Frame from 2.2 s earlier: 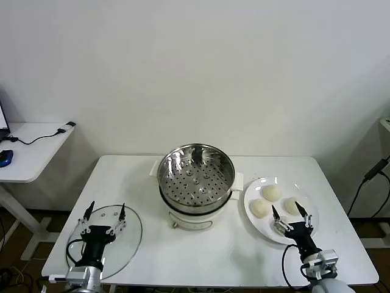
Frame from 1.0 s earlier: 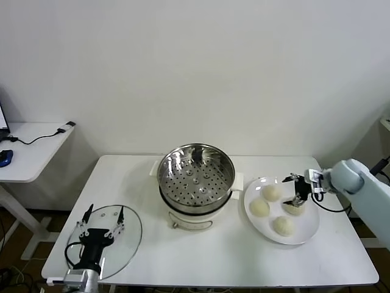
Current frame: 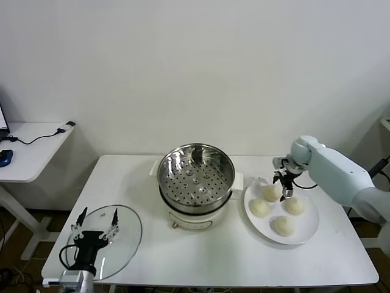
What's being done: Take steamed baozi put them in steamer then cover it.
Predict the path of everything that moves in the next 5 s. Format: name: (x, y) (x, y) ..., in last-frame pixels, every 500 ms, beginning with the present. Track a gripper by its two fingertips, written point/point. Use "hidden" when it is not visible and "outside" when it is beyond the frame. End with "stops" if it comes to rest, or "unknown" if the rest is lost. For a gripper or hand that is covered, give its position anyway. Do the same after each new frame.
white baozi: (272, 193) (272, 193) (271, 190) (247, 177) (223, 164) (199, 151) (198, 162) stops
robot's left gripper: (87, 208)/(116, 209) (85, 210)/(113, 211) (80, 213)/(109, 213) (79, 216)/(108, 216) (77, 219)/(107, 219) (76, 222)/(106, 222) (75, 224)/(105, 224) (75, 224)/(105, 224) (77, 222)/(107, 222) (79, 221)/(109, 222) (78, 225)/(108, 225)
robot's right gripper: (273, 185)/(279, 203) (272, 187)/(276, 202) (270, 181)/(275, 196) (250, 147)/(260, 160) (206, 135)/(223, 143) (190, 153)/(208, 155) (190, 163)/(208, 164) (190, 159)/(211, 162) (214, 134)/(232, 148) (260, 156)/(265, 176) (267, 190)/(271, 210)

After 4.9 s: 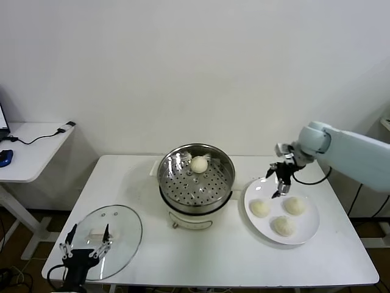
white baozi: (260, 208) (260, 208) (260, 208) (258, 196) (251, 160) (212, 145) (183, 163) (180, 174) (179, 179) stops
robot's left gripper: (78, 224)/(108, 224) (77, 227)/(107, 227) (78, 227)/(108, 227) (78, 226)/(108, 226) (85, 223)/(115, 224) (90, 222)/(119, 224) (88, 223)/(117, 225) (88, 224)/(117, 225) (89, 224)/(119, 225) (90, 221)/(119, 223) (87, 225)/(117, 226)
robot's right gripper: (268, 186)/(272, 205) (261, 198)/(264, 217) (260, 201)/(263, 217) (263, 186)/(265, 202) (249, 144)/(251, 160) (203, 139)/(205, 155) (182, 163)/(185, 178) (180, 171)/(182, 189) (188, 162)/(192, 182) (235, 157)/(241, 178) (276, 192)/(283, 214)

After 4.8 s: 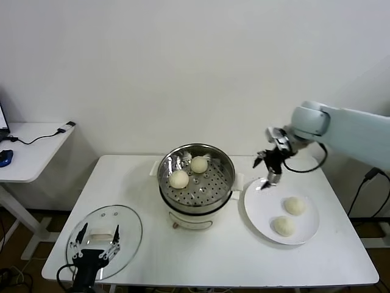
white baozi: (283, 226) (283, 226) (282, 224) (281, 222) (277, 211) (258, 164) (221, 157) (201, 185) (196, 196) stops
robot's left gripper: (88, 223)/(118, 225) (87, 226)/(117, 227) (87, 228)/(116, 230) (87, 229)/(116, 230) (88, 230)/(117, 231) (90, 229)/(119, 230) (89, 230)/(118, 232) (88, 233)/(117, 235) (88, 234)/(117, 236) (89, 233)/(117, 235) (91, 231)/(120, 233)
robot's right gripper: (264, 177)/(270, 198) (286, 206)/(293, 228) (283, 214)/(290, 236) (278, 216)/(285, 234) (274, 203)/(282, 219) (249, 153)/(263, 165) (205, 159)/(224, 164) (190, 190)/(210, 190) (185, 199)/(208, 198) (189, 182)/(213, 185) (231, 148)/(246, 166)

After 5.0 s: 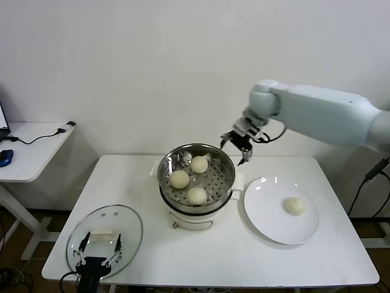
white baozi: (294, 206) (294, 206) (294, 206) (294, 206) (292, 204) (276, 176) (240, 157) (217, 160) (214, 177) (214, 181) (214, 181)
robot's right gripper: (231, 148)/(246, 166) (282, 169)/(289, 189) (296, 192)/(301, 212) (294, 197)/(299, 216) (291, 197)/(295, 214) (276, 170)/(279, 185) (234, 137)/(236, 153) (215, 157)/(219, 173) (215, 173)/(219, 189) (214, 170)/(218, 189) (216, 148)/(218, 168)

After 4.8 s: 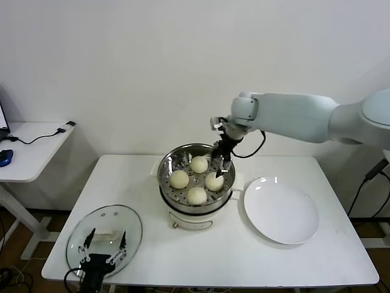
glass lid with white handle: (104, 242) (104, 242) (104, 242) (104, 242) (104, 242) (104, 242) (104, 242) (104, 242) (97, 228) (89, 214) (116, 193)
robot's left gripper: (97, 228)/(125, 231) (95, 222)/(124, 225) (89, 215)/(119, 219) (88, 207)/(113, 219) (99, 216)/(107, 233) (100, 221)/(104, 237) (98, 213)/(102, 228) (101, 214)/(104, 222) (99, 213)/(100, 215) (87, 192)/(88, 193) (103, 161)/(104, 163)
robot's right gripper: (215, 158)/(218, 177) (217, 134)/(213, 155) (239, 127)/(225, 142) (266, 144)/(248, 152) (287, 169)/(268, 174) (297, 180)/(277, 184) (301, 187)/(280, 191) (301, 190)/(280, 194) (301, 192)/(281, 196) (304, 188)/(283, 192) (303, 183)/(283, 187)

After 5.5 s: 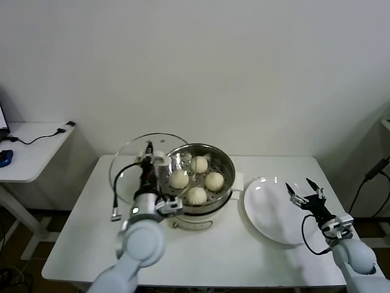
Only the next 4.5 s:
glass lid with white handle: (152, 170) (191, 169) (200, 173) (197, 175) stops
robot's left gripper: (148, 143)/(149, 145) (190, 142)/(190, 144) (199, 147)/(199, 149) (196, 149)/(196, 151) (194, 151)/(194, 153) (193, 149)/(194, 156) (192, 146)/(194, 163) (171, 150)/(179, 168) (109, 171)/(132, 183) (82, 199)/(111, 202)
robot's right gripper: (305, 181)/(285, 186) (311, 184)/(290, 189) (311, 186)/(291, 191) (311, 188)/(290, 193) (310, 190)/(290, 195) (310, 190)/(290, 195) (311, 190)/(291, 195) (310, 187)/(289, 193) (304, 187)/(283, 192) (302, 191)/(281, 196)

